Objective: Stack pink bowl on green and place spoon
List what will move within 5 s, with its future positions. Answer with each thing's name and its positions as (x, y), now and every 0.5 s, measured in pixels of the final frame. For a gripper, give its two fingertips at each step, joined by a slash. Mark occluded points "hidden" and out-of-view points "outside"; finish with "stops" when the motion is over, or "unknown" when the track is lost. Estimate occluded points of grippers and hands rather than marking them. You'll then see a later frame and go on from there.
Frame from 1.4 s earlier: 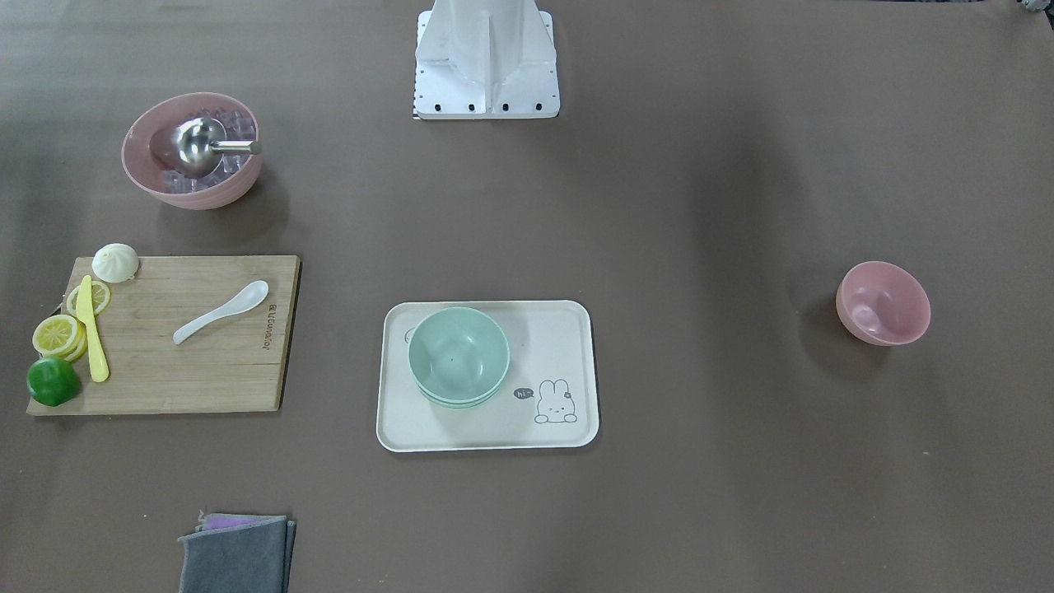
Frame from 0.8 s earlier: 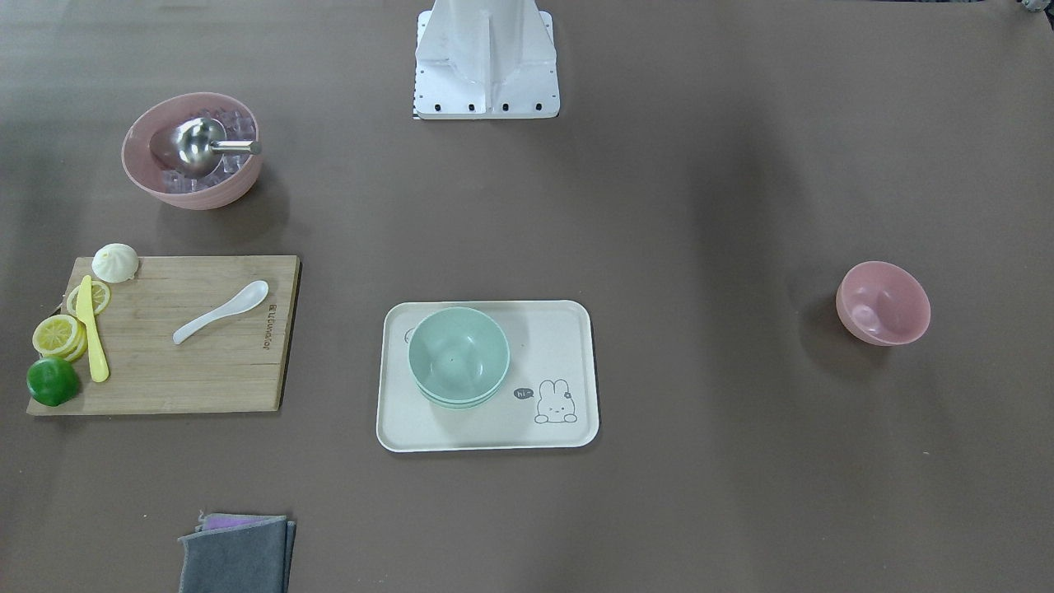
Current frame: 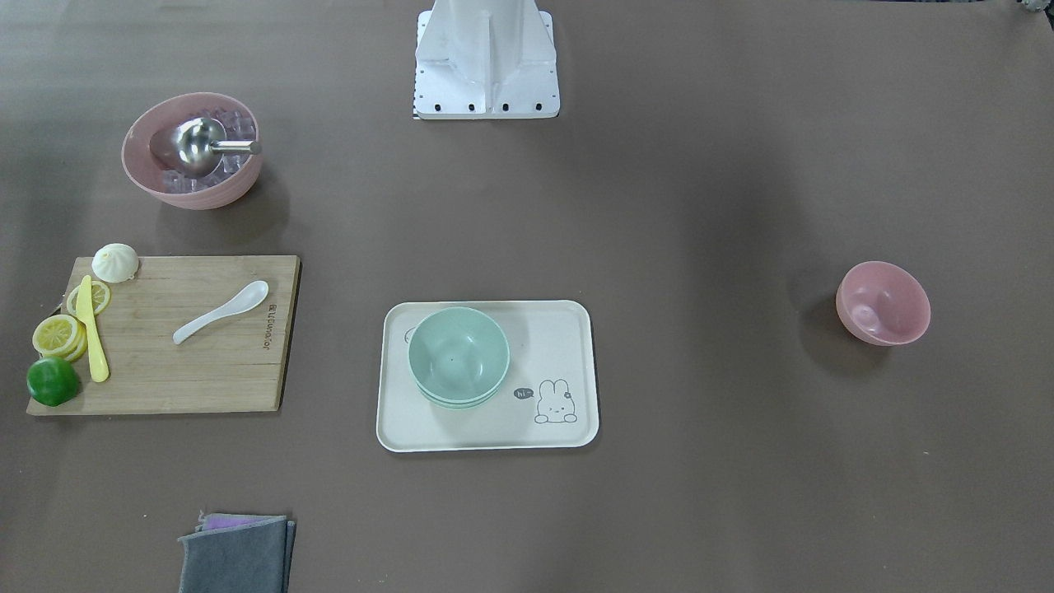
small pink bowl: (883, 303) (883, 303) (883, 303) (883, 303) (888, 307) (888, 313) (848, 311) (751, 306) (654, 302) (584, 308) (533, 322)
robot's left gripper: outside outside/(997, 274) (998, 307)/(936, 292) (976, 324)/(920, 310) (945, 325)/(928, 320) (937, 324)/(932, 323) (922, 324)/(920, 323) (879, 330)/(876, 329) (736, 309)/(734, 309) (579, 284)/(576, 284) (517, 309)/(514, 309)
robot's right gripper: outside outside (72, 284)/(1, 300) (77, 284)/(6, 301) stops

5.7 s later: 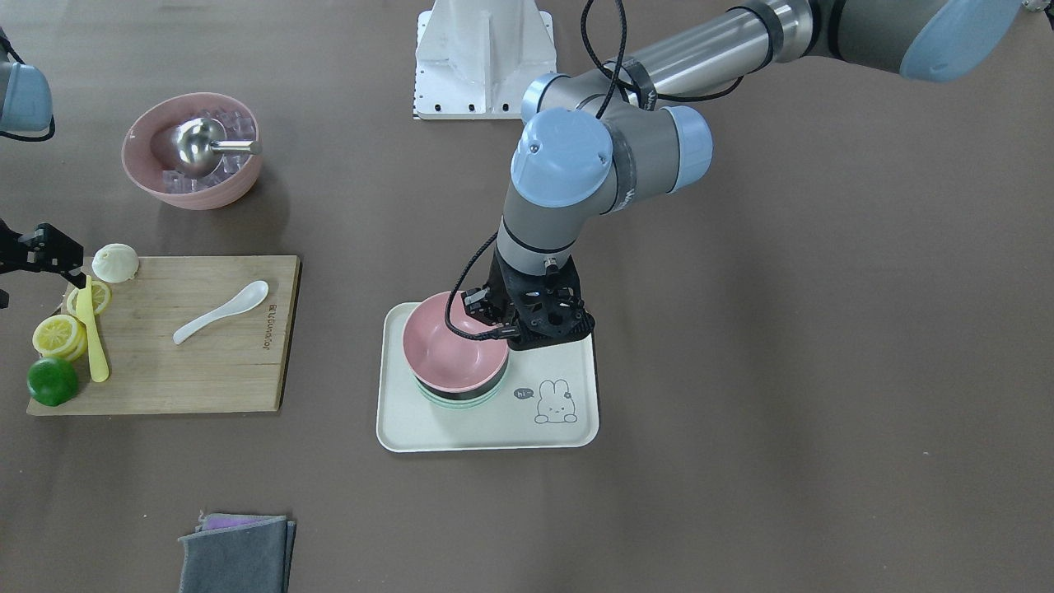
robot's left gripper: (508, 327)/(505, 327) (509, 335)/(506, 335) (509, 336)/(506, 336) (507, 338)/(503, 338) (542, 338)/(484, 338) (660, 325)/(600, 315) (884, 329)/(827, 306) (1046, 297)/(987, 273) outside/(1033, 260) stops
robot's right gripper: (82, 285)/(10, 303) (82, 285)/(10, 303) (81, 285)/(10, 303) (81, 286)/(10, 303) (82, 287)/(11, 304) (92, 291)/(21, 307) (123, 299)/(58, 297) (187, 310)/(132, 293) (224, 334)/(179, 309) (219, 344)/(180, 319) (216, 340)/(193, 325)

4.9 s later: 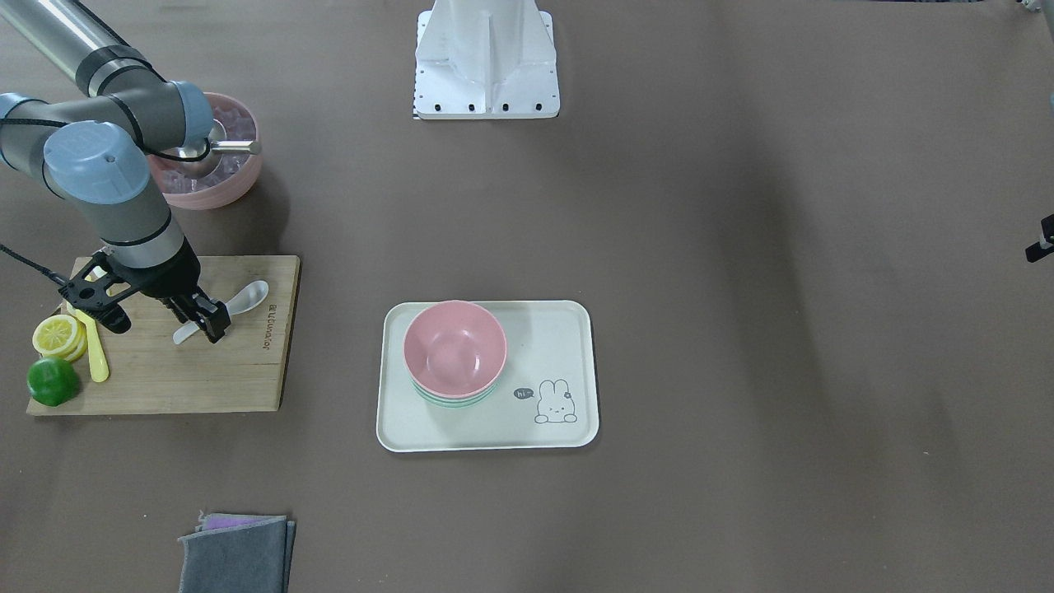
white spoon: (224, 310) (223, 310) (223, 311) (222, 311) (283, 325) (348, 340) (414, 355) (436, 366) (448, 376) stops
robot's left gripper: outside/(1034, 258) outside/(1033, 258) outside/(1033, 258) outside/(1032, 257) outside/(1031, 258) outside/(1031, 258) outside/(1029, 259) outside/(1029, 259) outside/(1029, 259) outside/(1034, 254) outside
robot's right gripper: (218, 342)/(188, 322) (218, 338)/(197, 325) (218, 337)/(200, 325) (216, 332)/(213, 330) (250, 344)/(246, 342) (333, 360)/(329, 358) (414, 381)/(409, 379) (436, 381)/(431, 379) (460, 385)/(431, 373) (450, 402)/(388, 374) (299, 437)/(232, 410)

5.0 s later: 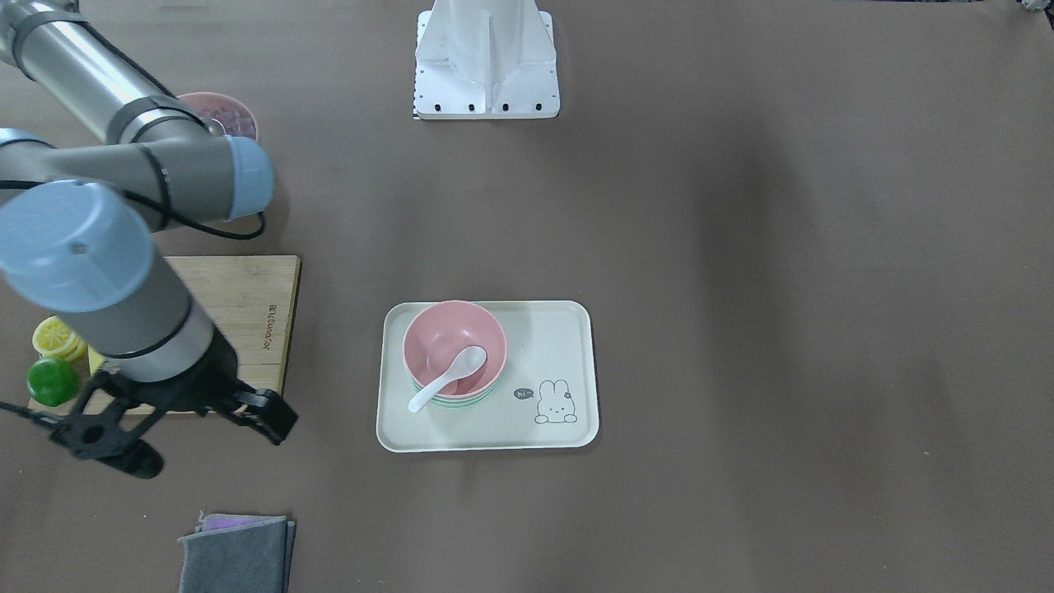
robot's right gripper: (277, 438)/(209, 412) (10, 421)/outside outside outside outside outside stops

